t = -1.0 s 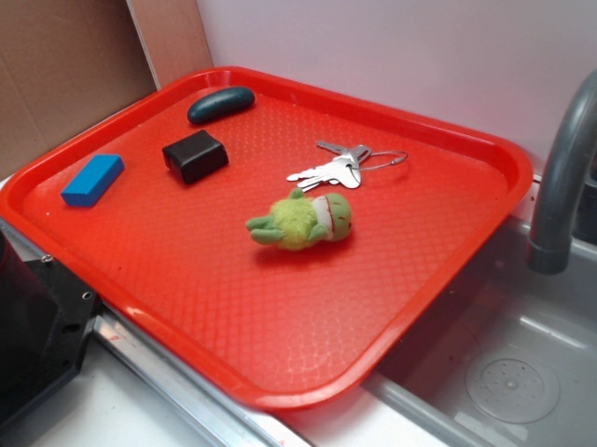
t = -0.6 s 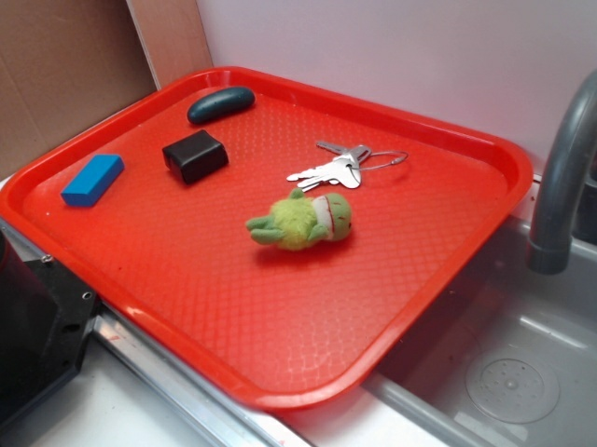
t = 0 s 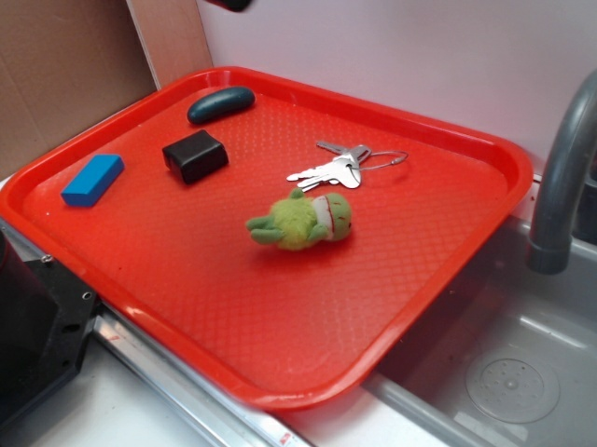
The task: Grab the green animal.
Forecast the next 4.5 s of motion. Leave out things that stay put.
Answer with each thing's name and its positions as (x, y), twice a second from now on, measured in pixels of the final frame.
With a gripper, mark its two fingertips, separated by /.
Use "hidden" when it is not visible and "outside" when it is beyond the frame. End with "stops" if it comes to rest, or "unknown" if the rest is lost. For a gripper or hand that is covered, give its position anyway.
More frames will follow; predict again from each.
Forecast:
green plush animal: (302, 221) (302, 221) (302, 221) (302, 221) (302, 221) (302, 221) (303, 224) (297, 214) (295, 211) (292, 164)
robot's right gripper: outside/(233, 2) (243, 59)/(286, 95) (251, 90)/(289, 132) (283, 132)/(310, 179) (286, 148)/(298, 199) (276, 150)/(289, 203) (309, 181)/(313, 242) (310, 209)/(313, 270) (301, 209)/(306, 256) (311, 188)/(317, 221)

